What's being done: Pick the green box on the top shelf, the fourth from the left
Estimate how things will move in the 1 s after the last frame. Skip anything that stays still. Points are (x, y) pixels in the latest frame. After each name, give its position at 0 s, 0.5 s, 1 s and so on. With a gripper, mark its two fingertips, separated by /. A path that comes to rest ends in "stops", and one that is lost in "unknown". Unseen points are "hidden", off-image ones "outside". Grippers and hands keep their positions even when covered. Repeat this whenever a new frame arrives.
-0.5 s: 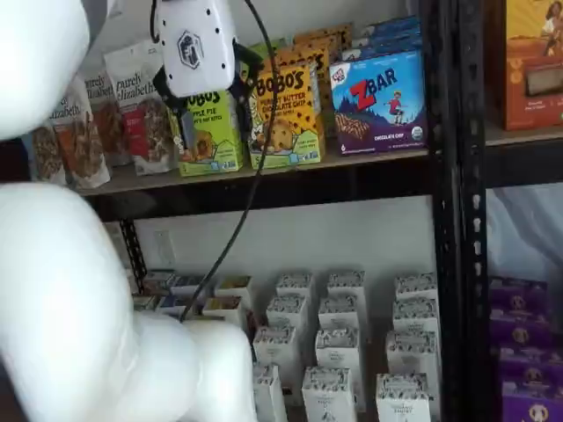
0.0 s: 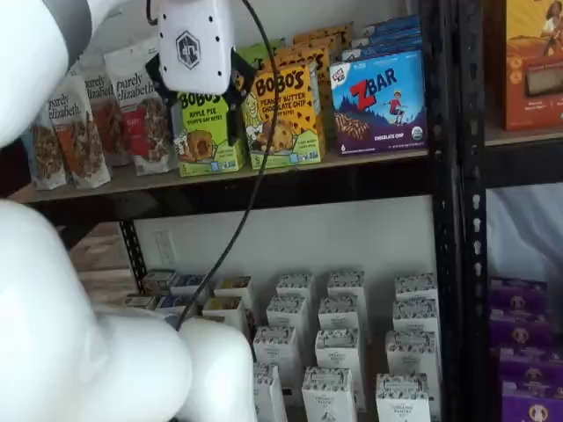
white gripper with black fingers: (174, 145)/(232, 145) (173, 137)/(230, 138) (172, 127)/(225, 127)

